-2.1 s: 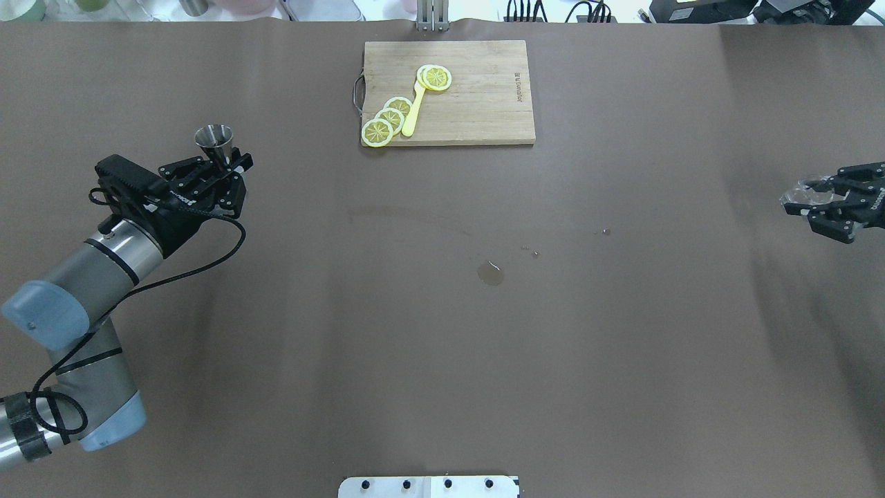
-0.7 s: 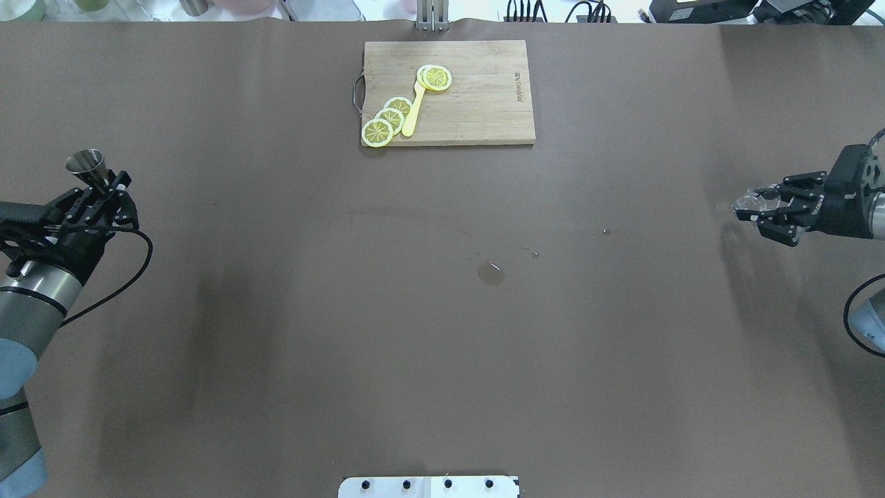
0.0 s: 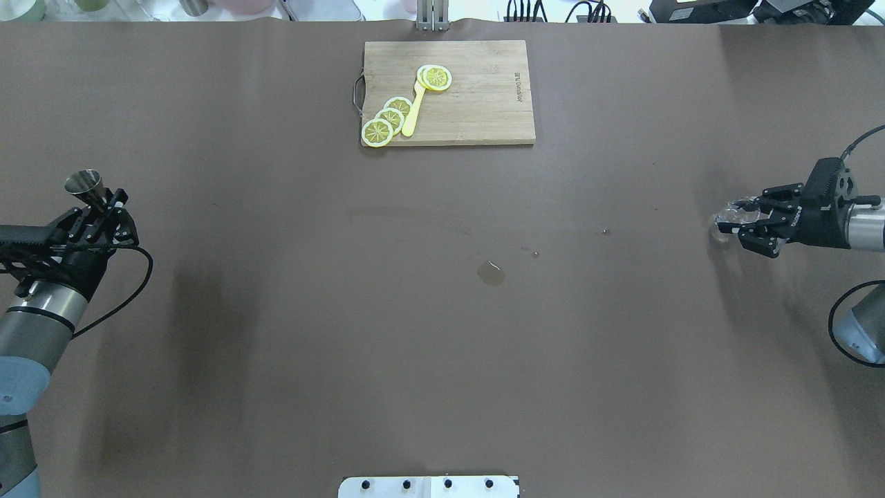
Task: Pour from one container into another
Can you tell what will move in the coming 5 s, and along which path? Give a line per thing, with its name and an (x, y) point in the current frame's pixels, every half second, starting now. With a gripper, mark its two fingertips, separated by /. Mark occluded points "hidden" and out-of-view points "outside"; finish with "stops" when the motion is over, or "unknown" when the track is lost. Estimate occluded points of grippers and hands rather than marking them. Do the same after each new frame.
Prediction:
steel double-cone jigger: (102, 198) (81, 222) (65, 243) (61, 254) (68, 256) (76, 257) (77, 256) (85, 249) (110, 235) (125, 231) (127, 233)
robot's left gripper: (114, 193)/(125, 193) (93, 213)/(104, 214) (76, 232)/(87, 233) (73, 242)/(84, 242) (80, 245)/(92, 245) (85, 247)/(97, 247) (85, 245)/(96, 245) (94, 238)/(105, 238) (115, 224)/(127, 224) (129, 221)/(141, 221) (129, 221)/(146, 221)
robot's right gripper: (717, 227)/(728, 208) (715, 229)/(725, 210) (712, 228)/(722, 208) (711, 225)/(722, 206) (706, 223)/(718, 203) (701, 226)/(715, 204) (703, 228)/(717, 206) (708, 232)/(723, 207) (721, 243)/(741, 209) (763, 268)/(783, 234) (813, 264)/(835, 235)

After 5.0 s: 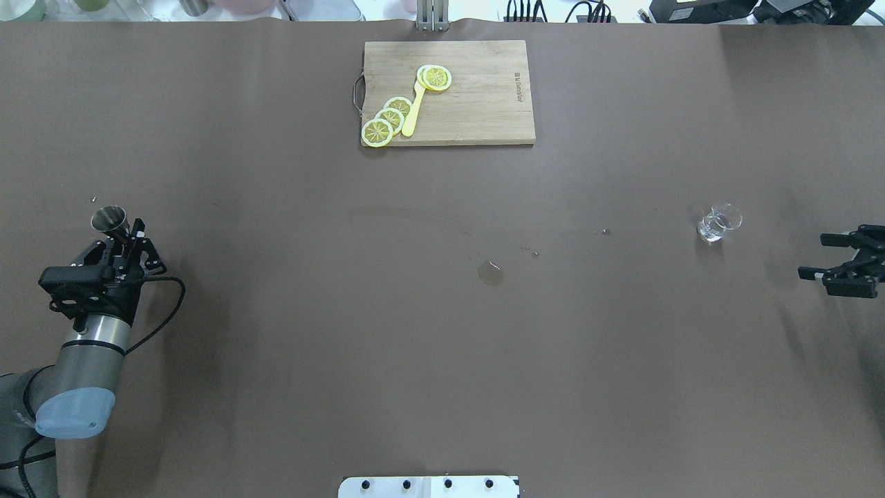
robot's left gripper: (129, 221)/(146, 221) (109, 227)/(163, 227) (108, 226)/(164, 225) (96, 214)/(154, 215) (76, 203)/(136, 208) (114, 194)/(170, 205) (181, 167)/(231, 183) (217, 125)/(266, 142) (170, 102)/(223, 120) (97, 78)/(153, 93) outside/(21, 98)
robot's right gripper: (811, 264)/(833, 236) (830, 257)/(857, 238) (825, 237)/(859, 228) (835, 229)/(877, 228) (856, 218)/outside outside outside outside outside outside outside

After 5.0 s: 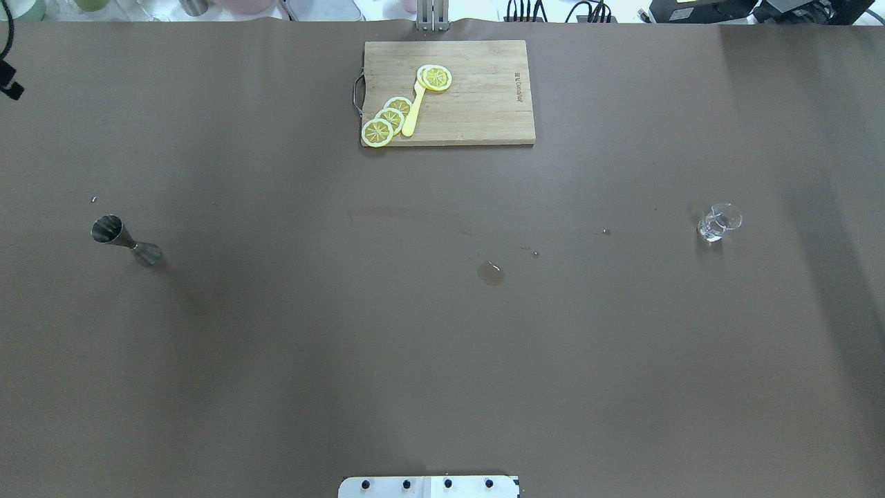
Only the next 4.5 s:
robot's left gripper: outside/(27, 96) outside outside outside outside outside outside outside outside outside

